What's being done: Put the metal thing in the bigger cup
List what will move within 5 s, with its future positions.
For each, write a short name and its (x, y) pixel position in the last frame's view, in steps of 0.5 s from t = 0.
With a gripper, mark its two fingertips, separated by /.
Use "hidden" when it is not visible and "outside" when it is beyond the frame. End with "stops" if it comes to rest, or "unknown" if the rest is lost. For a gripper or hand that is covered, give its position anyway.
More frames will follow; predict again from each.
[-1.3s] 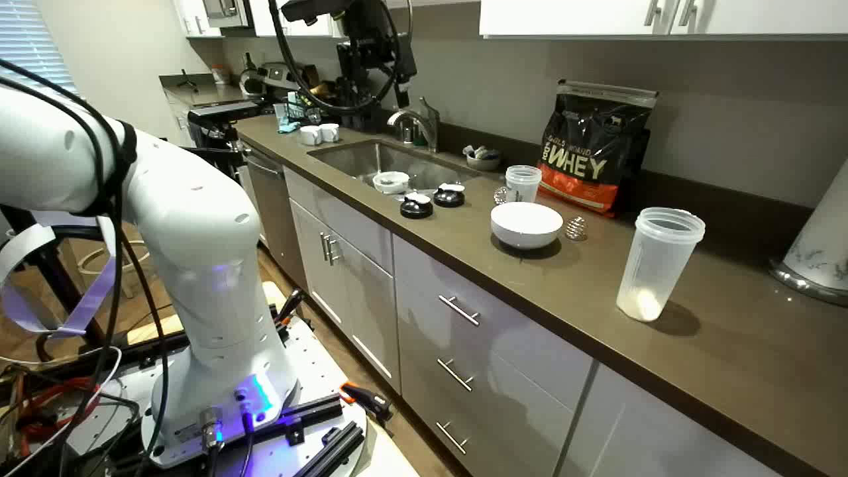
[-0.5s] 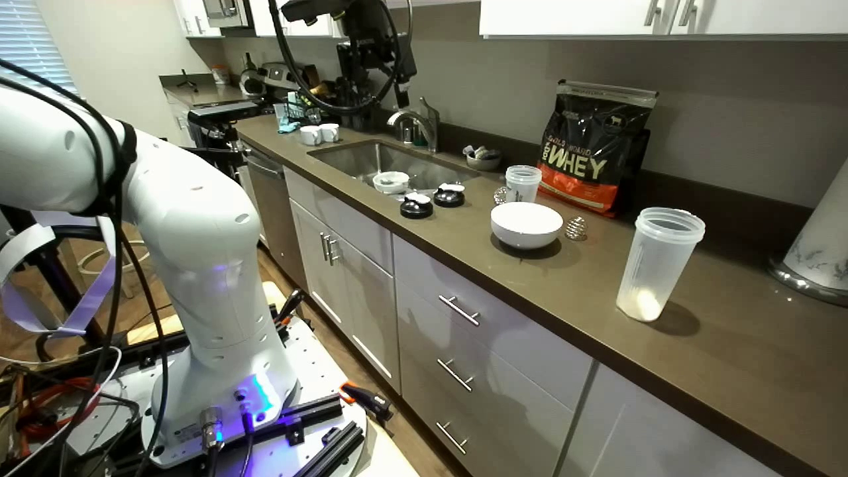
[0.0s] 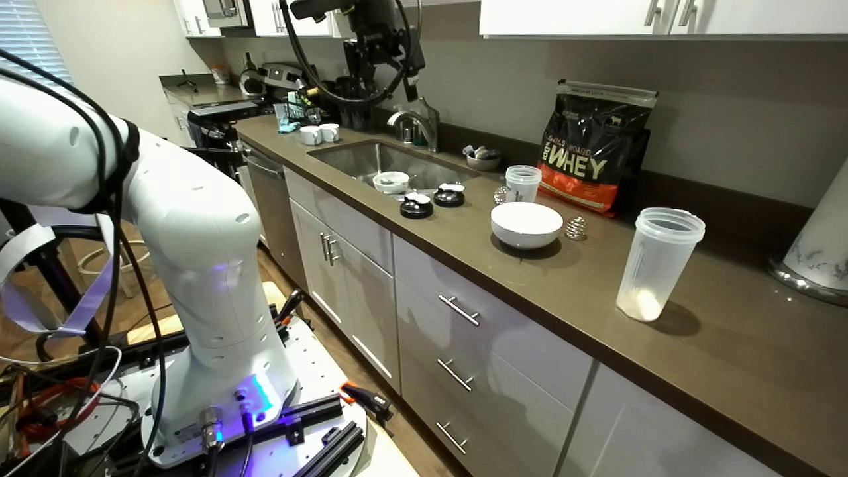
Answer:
gripper: (413, 100)/(378, 103) (439, 94)/(404, 97) (465, 95)/(430, 97) (477, 98)/(441, 99) (478, 98)/(443, 98) (497, 89)/(464, 89) (524, 108)/(494, 105) (543, 139)/(516, 132) (543, 161)/(518, 152) (552, 159)/(526, 150) (573, 170)/(548, 160)

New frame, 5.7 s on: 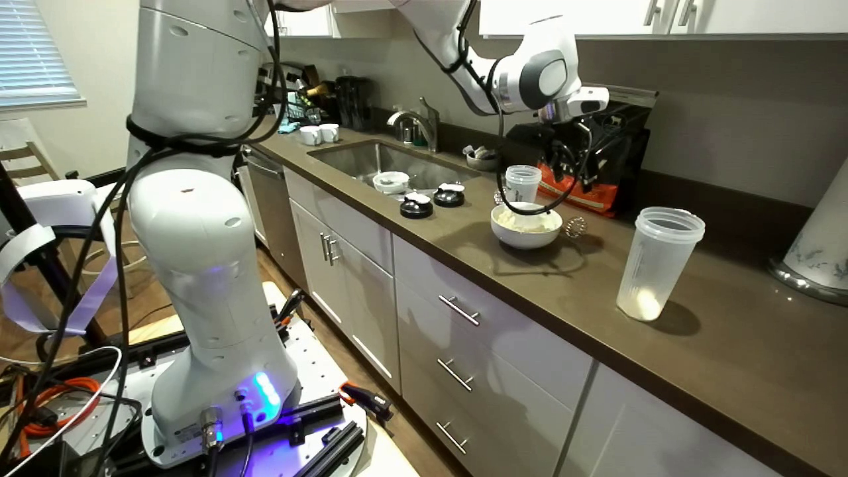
gripper: (586, 192)/(561, 182) (590, 205)/(566, 194) (592, 205)/(567, 195) (591, 215)/(566, 205) (597, 218)/(572, 208) (595, 224)/(571, 213) (594, 227)/(572, 217) (592, 231)/(573, 221) (591, 231)/(575, 222) stops

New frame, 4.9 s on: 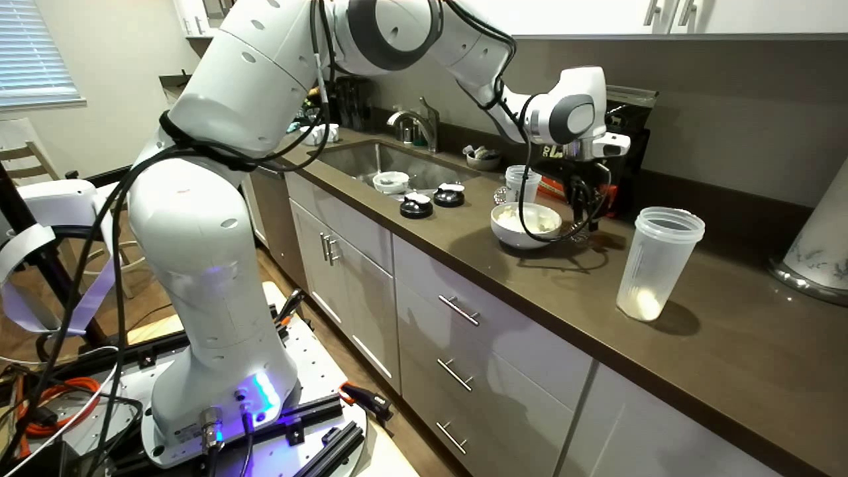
metal wire whisk ball: (579, 231) (579, 231) (579, 231) (580, 231) (584, 231) (588, 230) (592, 227) (597, 225) (600, 222) stops

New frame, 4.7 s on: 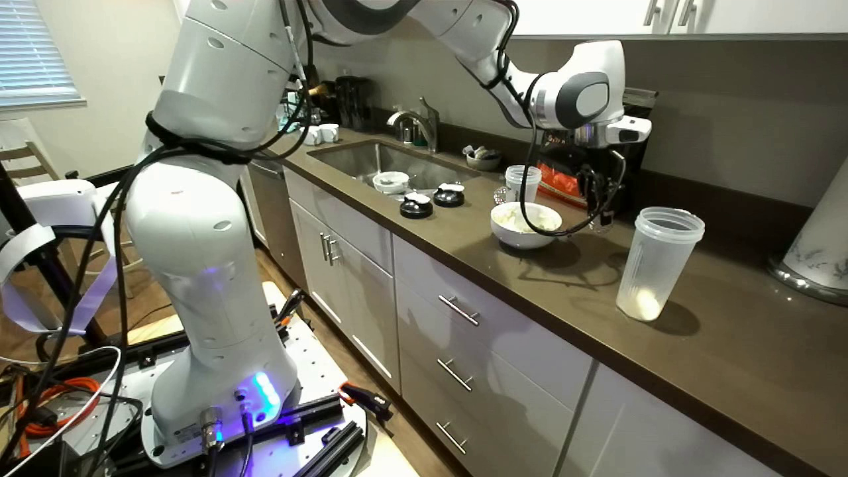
metal wire whisk ball: (600, 220) (603, 215) (606, 210) (609, 201) (612, 192) (619, 185) (626, 179) (633, 172) (645, 174) (655, 176) (662, 183)
gripper: (605, 224)/(593, 217) (605, 221)/(594, 213) (610, 212)/(598, 205) (615, 204)/(603, 196) (617, 195)/(605, 187) (620, 185)/(607, 177) (629, 180)/(615, 172) (639, 176)/(624, 169) (651, 178)/(636, 171) (661, 180)/(645, 173) (673, 185)/(657, 177)

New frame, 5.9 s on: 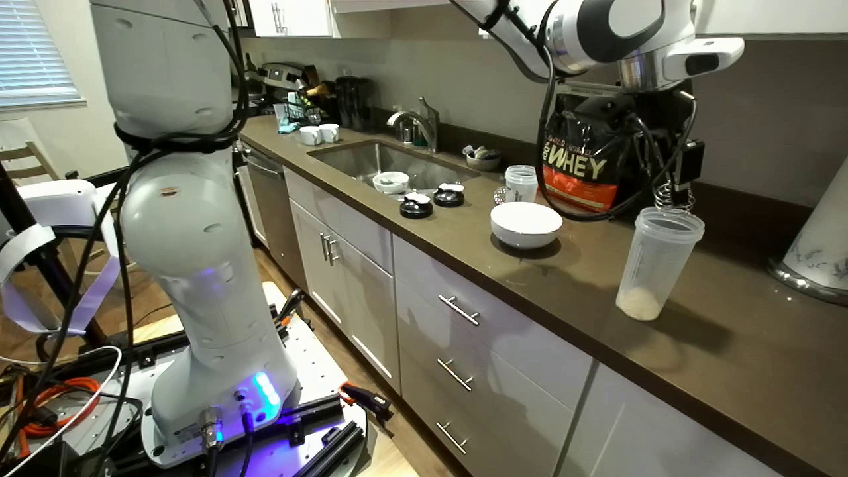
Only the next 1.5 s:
metal wire whisk ball: (673, 197) (662, 235) (650, 272) (643, 297)
gripper: (680, 204)/(663, 195) (688, 203)/(660, 189) (687, 191)/(656, 177) (668, 182)/(639, 169)

